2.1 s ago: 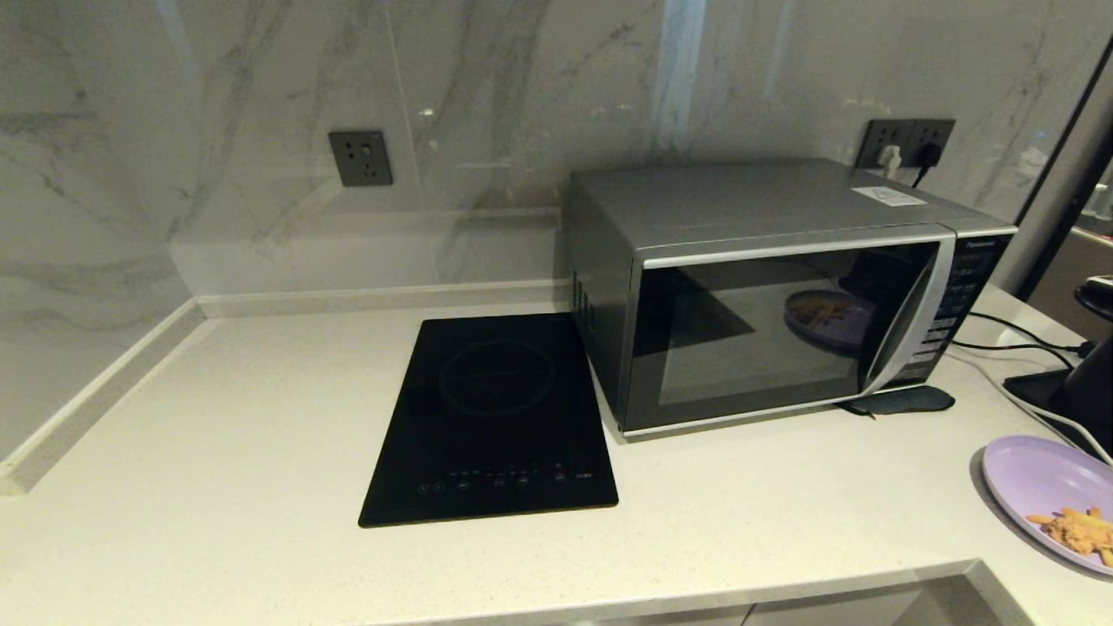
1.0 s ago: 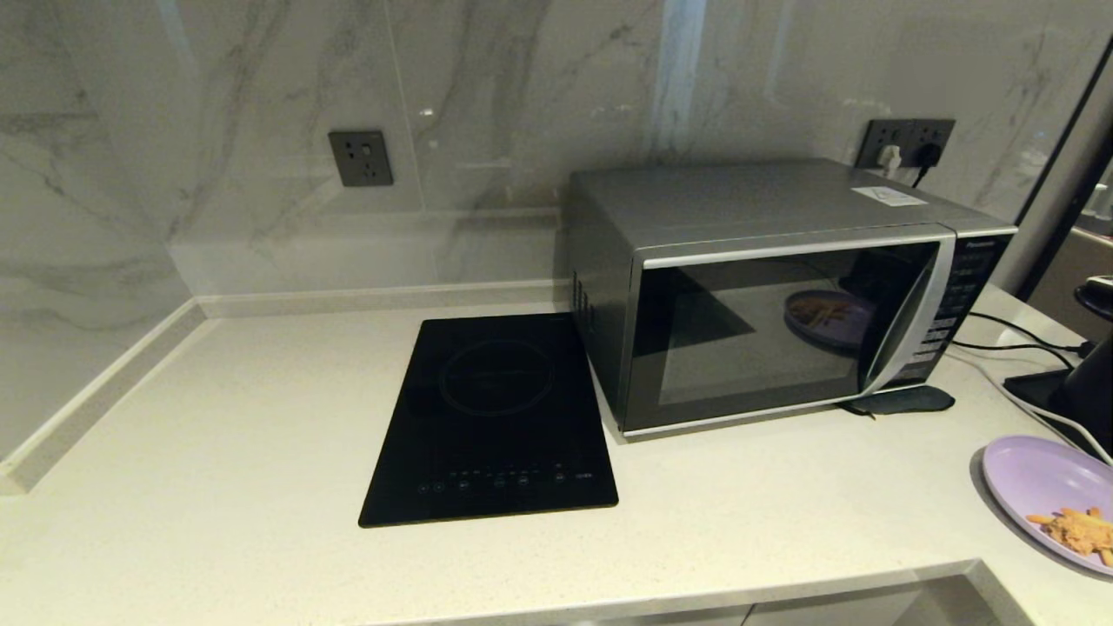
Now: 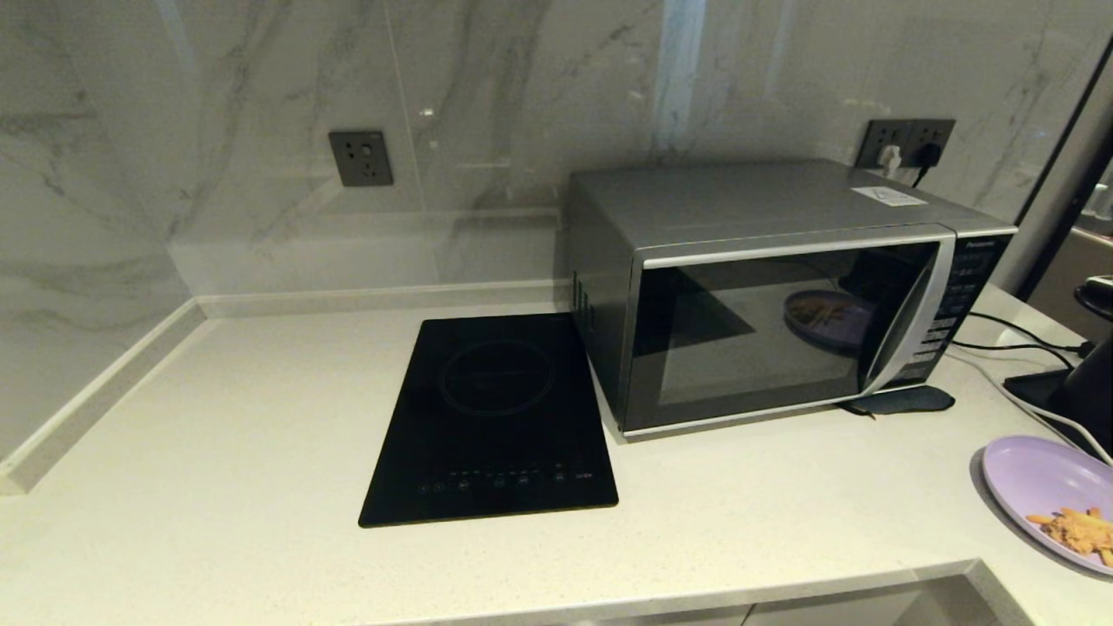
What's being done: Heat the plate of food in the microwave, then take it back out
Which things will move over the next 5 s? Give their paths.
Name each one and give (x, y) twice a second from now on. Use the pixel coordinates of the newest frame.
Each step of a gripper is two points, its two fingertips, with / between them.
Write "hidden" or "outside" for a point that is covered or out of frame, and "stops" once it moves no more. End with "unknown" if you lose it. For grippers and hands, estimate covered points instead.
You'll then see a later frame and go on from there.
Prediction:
robot's right gripper: outside outside (1083, 285)/(1087, 286) (988, 295)/(1040, 297) (928, 293)/(1019, 301) (916, 301)/(1009, 313) (913, 306)/(1007, 321) (923, 308)/(1018, 324) (937, 311)/(996, 322) (958, 321)/(966, 323) (961, 332)/(968, 334)

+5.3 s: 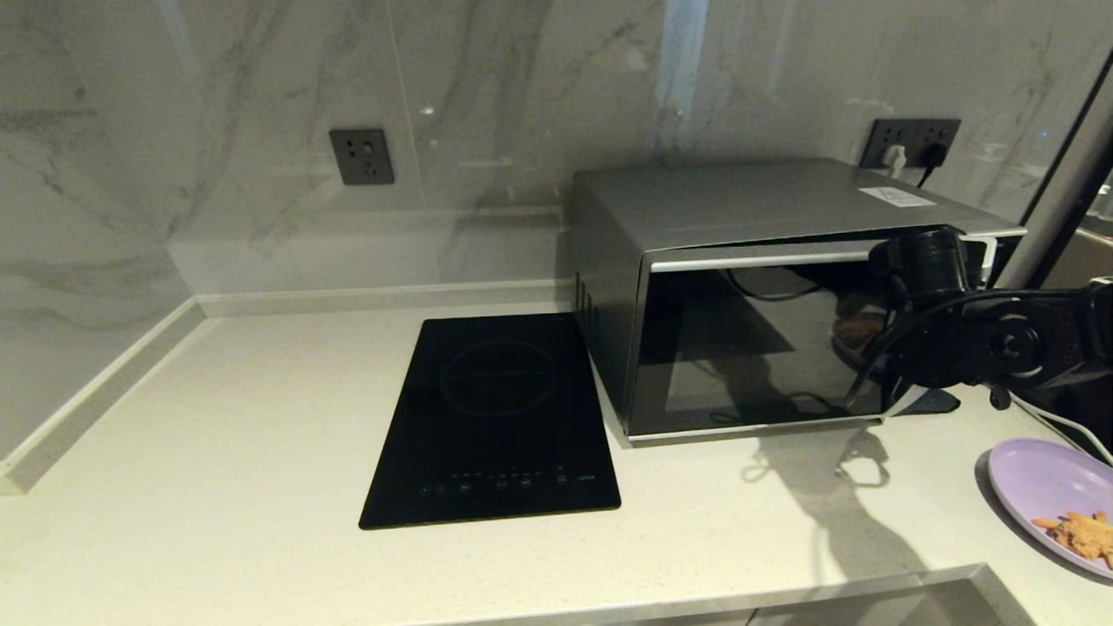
microwave door: (791, 341) (801, 347) (807, 353) (807, 353) (807, 353) (807, 353) (807, 353) (817, 360) (842, 386) (851, 405) (852, 414)
robot's right gripper: (966, 347)/(974, 348) (974, 353)/(982, 355) (955, 369)/(1029, 381) (979, 328)/(1104, 343) (1015, 189)/outside (978, 192)/(984, 192) (945, 243)/(948, 244) (959, 257)/(962, 258) (1012, 288)/(1015, 289) (1102, 316)/(1105, 317) (1032, 309)/(1035, 310)

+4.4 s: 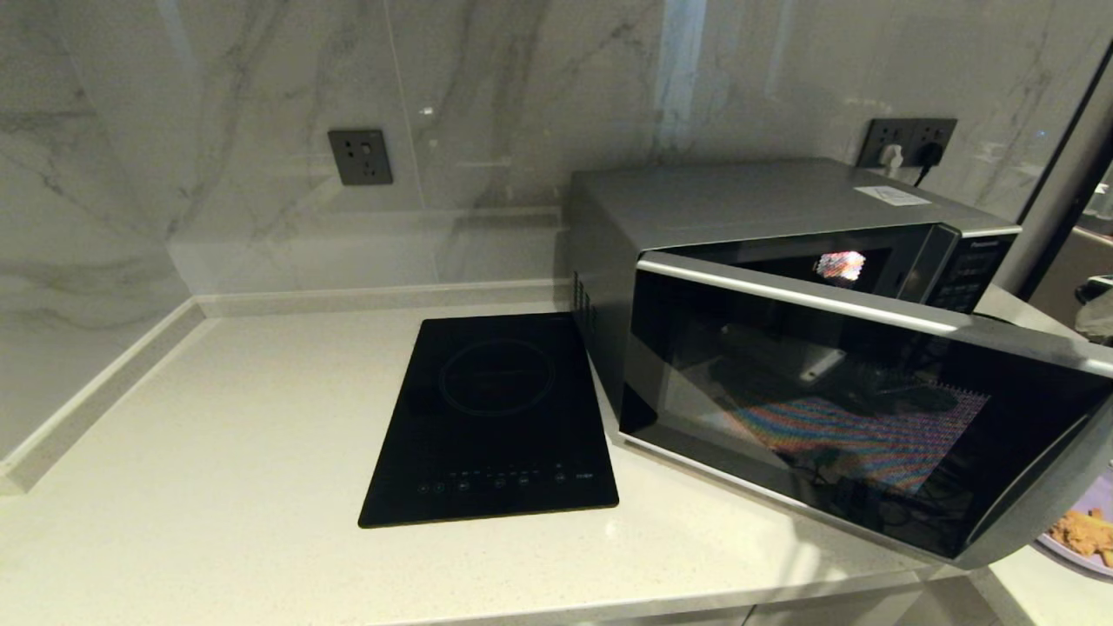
microwave door: (850, 403) (852, 412) (851, 423) (822, 470) (794, 484) (768, 489) (741, 494) stops
robot's right gripper: (1091, 321)/(1095, 322) (1046, 296)/(1049, 296) (1011, 344)/(1015, 345) (1023, 408)/(1026, 408) (966, 442)/(969, 443) (857, 492)/(860, 492) (853, 499)/(856, 499) (912, 428)/(915, 429) (1025, 367)/(1077, 399) outside outside

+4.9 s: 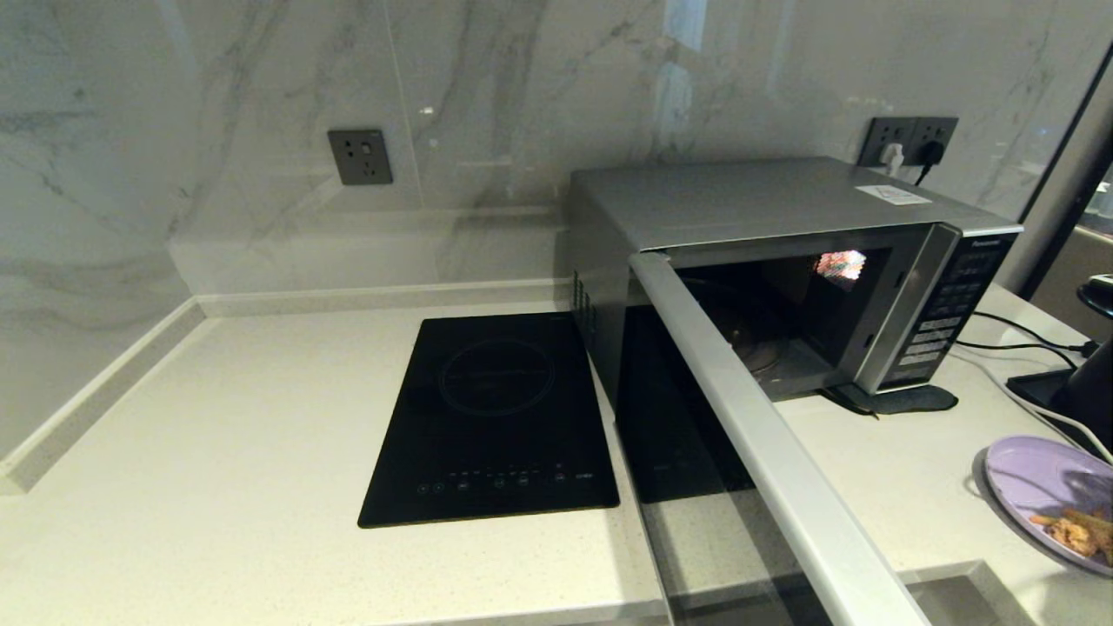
purple plate of food: (1076, 506) (1076, 506) (1076, 506) (1076, 506) (1076, 506) (1075, 506) (1078, 501) (1081, 493) (1068, 491) (1049, 498) (1033, 478)

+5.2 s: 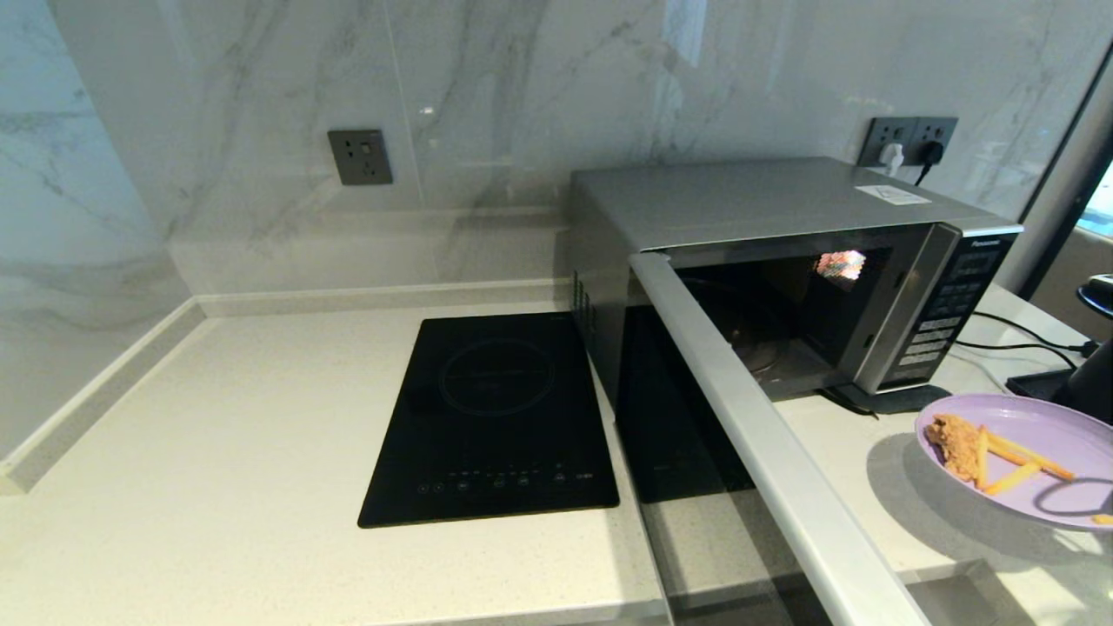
purple plate of food: (1028, 463) (956, 420) (884, 377) (816, 337) (787, 328) (759, 319) (757, 321) (780, 319) (790, 320) (780, 330) (771, 340)
robot's right gripper: outside (1060, 469)/(1064, 476) (968, 405)/(971, 411) (881, 363)/(885, 367) (816, 343)/(820, 348) (795, 348)/(798, 352) (808, 346)/(811, 350) (844, 334)/(847, 339) (861, 343)/(864, 348) (847, 376)/(850, 381) (819, 373)/(822, 378)

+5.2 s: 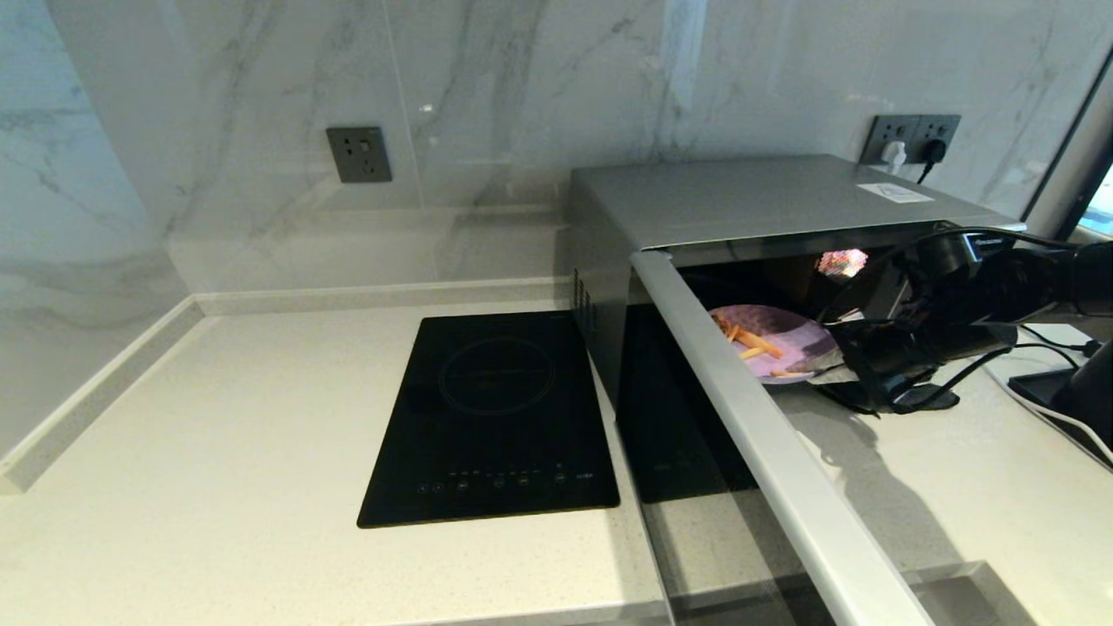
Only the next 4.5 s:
purple plate of food: (767, 344) (760, 343) (757, 344) (757, 344) (757, 344) (757, 344) (752, 343) (739, 337) stops
robot's right gripper: (812, 370)/(815, 375) (796, 354)/(812, 381) (793, 335)/(821, 383) (821, 333)/(856, 392) (845, 375)/(870, 410) (834, 390)/(835, 392) (810, 372)/(811, 374) (788, 370)/(789, 372) (801, 369)/(802, 371) (865, 367)/(866, 369)

